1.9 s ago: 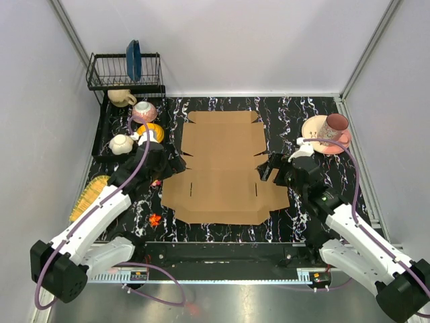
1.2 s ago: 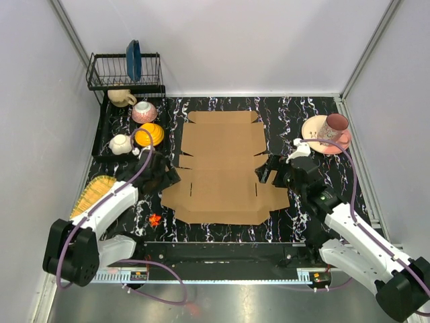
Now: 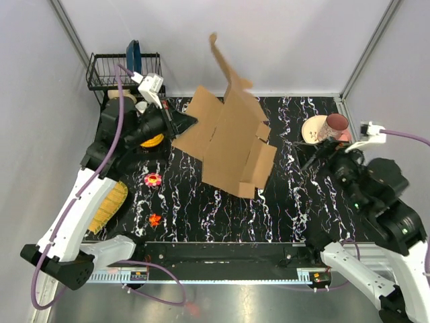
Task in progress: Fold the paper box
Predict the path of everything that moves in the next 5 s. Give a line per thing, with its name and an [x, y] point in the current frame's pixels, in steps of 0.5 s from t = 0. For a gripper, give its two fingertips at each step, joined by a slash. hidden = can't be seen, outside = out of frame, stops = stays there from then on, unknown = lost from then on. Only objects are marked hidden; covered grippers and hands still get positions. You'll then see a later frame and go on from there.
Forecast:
brown cardboard box blank: [230, 138] [270, 152] [274, 206] [275, 211] [275, 214] [271, 206] [259, 184] [247, 163] [235, 163] [224, 203] [224, 205]
robot's left gripper: [197, 119]/[197, 119] [221, 118]/[221, 118] [196, 123]/[203, 120] [185, 175]/[200, 164] [199, 221]/[213, 209] [217, 228]/[221, 224] [204, 196]/[204, 196] [203, 109]/[203, 109] [203, 124]/[203, 124] [211, 117]/[224, 112] [173, 140]/[187, 126]
robot's right gripper: [295, 142]/[319, 143] [316, 151]/[340, 152] [315, 154]/[340, 155] [302, 159]/[327, 159] [293, 161]/[317, 162] [290, 167]/[313, 168] [297, 159]/[321, 159] [322, 141]/[348, 141] [341, 149]/[368, 148] [316, 159]/[342, 158] [288, 162]/[311, 162]

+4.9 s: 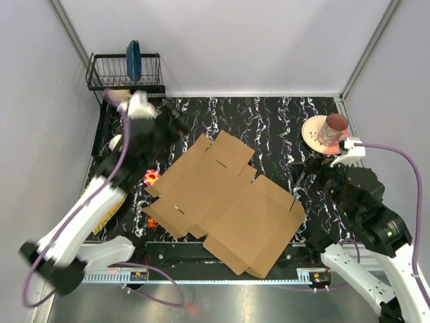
brown cardboard box blank: [224, 205] [224, 205] [224, 205] [224, 205] [224, 205] [221, 204] [223, 200] [227, 195] [229, 196] [231, 201] [232, 202]
yellow woven tray: [100, 204] [95, 201] [95, 201] [95, 202] [96, 202] [96, 203] [95, 202] [95, 200] [97, 198] [102, 195] [103, 196]
robot's left gripper: [176, 126]/[193, 113] [154, 199]/[167, 179] [145, 196]/[156, 176] [157, 190]/[172, 176] [162, 195]/[177, 183] [165, 196]/[180, 184] [161, 175]/[179, 165] [165, 171]/[185, 162] [167, 167]/[187, 158] [174, 154]/[193, 148] [175, 155]/[194, 150]
robot's right gripper: [290, 163]/[314, 162] [274, 162]/[295, 162] [244, 152]/[265, 151] [234, 131]/[251, 125] [234, 142]/[245, 138] [234, 150]/[235, 150] [257, 142]/[257, 142] [277, 152]/[277, 152] [284, 170]/[284, 170] [288, 170]/[288, 170] [283, 154]/[298, 160]

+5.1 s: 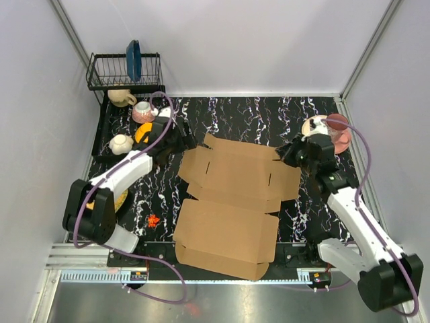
brown cardboard box blank: [232, 202] [232, 202] [232, 202] [232, 202] [232, 203] [232, 211] [234, 218] [236, 230] [234, 233] stops
yellow woven tray: [103, 196] [95, 205] stops
robot's left gripper: [178, 147]/[196, 141] [194, 131]/[210, 126] [199, 136]/[212, 134] [201, 137]/[209, 137] [209, 141]/[211, 141] [205, 148]/[205, 148] [207, 146]/[207, 146] [203, 167]/[203, 167] [207, 165]/[207, 165] [210, 164]/[210, 164] [212, 165]/[212, 165]
robot's right gripper: [277, 150]/[277, 150] [256, 169]/[256, 169] [253, 171]/[253, 171] [253, 169]/[253, 169] [253, 169]/[253, 169] [254, 169]/[254, 169] [254, 148]/[254, 148] [237, 148]/[248, 143] [228, 155]/[237, 146] [225, 166]/[232, 157] [222, 167]/[228, 160]

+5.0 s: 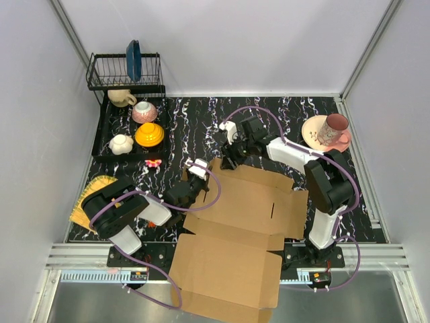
brown cardboard box blank: [234, 234] [232, 236] [231, 217] [234, 212] [234, 208] [235, 209] [235, 211] [236, 213] [236, 213] [236, 213] [240, 202]
yellow woven tray: [96, 203] [96, 203] [101, 200] [100, 200] [100, 200] [103, 200] [104, 200] [103, 199] [101, 199] [95, 205] [94, 205]
robot's left gripper: [212, 165]/[212, 165] [210, 167]/[210, 167] [192, 145]/[213, 149] [176, 146]/[197, 144] [185, 152]/[204, 152] [195, 174]/[202, 173] [211, 179]/[211, 179] [201, 173]/[219, 177] [190, 137]/[208, 138] [201, 139]/[215, 144] [210, 144]/[213, 145]
robot's right gripper: [222, 167]/[227, 161] [224, 169]/[224, 169] [243, 152]/[243, 152] [259, 153]/[259, 153] [257, 149]/[257, 149] [253, 149]/[253, 149] [252, 150]/[252, 150] [251, 150]/[251, 150] [251, 151]/[251, 151] [250, 151]/[250, 151] [251, 145]/[251, 145]

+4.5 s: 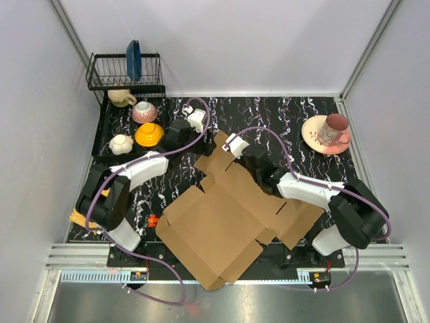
brown cardboard box blank: [236, 213] [240, 201] [244, 189] [244, 211] [252, 205] [254, 200] [255, 201] stops
robot's left gripper: [201, 140]/[215, 145] [210, 145]/[212, 146] [215, 149]/[217, 150] [218, 160]/[219, 161] [219, 169]/[220, 170] [212, 177]/[219, 179] [203, 172]/[216, 175] [196, 150]/[212, 151] [211, 149]/[225, 154] [207, 148]/[219, 153] [216, 145]/[225, 150]
robot's right gripper: [250, 151]/[250, 151] [251, 143]/[251, 143] [247, 132]/[247, 132] [250, 152]/[250, 152] [246, 148]/[246, 148] [248, 151]/[248, 151] [249, 154]/[249, 154] [252, 154]/[252, 154] stops

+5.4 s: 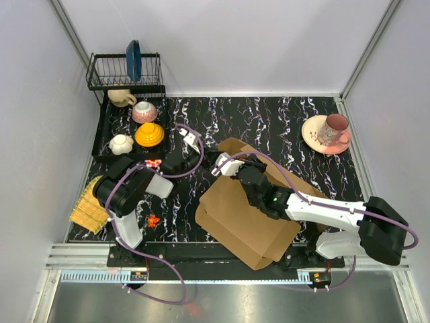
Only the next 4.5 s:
brown cardboard box blank: [256, 203] [244, 213] [245, 211] [246, 211] [247, 213] [245, 218] [244, 215] [244, 199] [244, 196] [244, 196]
robot's left gripper: [223, 151]/[223, 151] [220, 146]/[220, 146] [225, 164]/[225, 164] [232, 171]/[232, 171] [225, 171]/[227, 172] [217, 175]/[223, 178] [210, 170]/[221, 174] [198, 159]/[211, 161] [199, 151]/[211, 153] [197, 153]/[210, 155]
robot's right gripper: [252, 153]/[252, 153] [253, 152]/[253, 152] [254, 153]/[254, 153] [252, 154]/[252, 154] [250, 155]/[250, 155] [249, 159]/[249, 159] [246, 159]/[246, 159] [243, 145]/[243, 145] stops

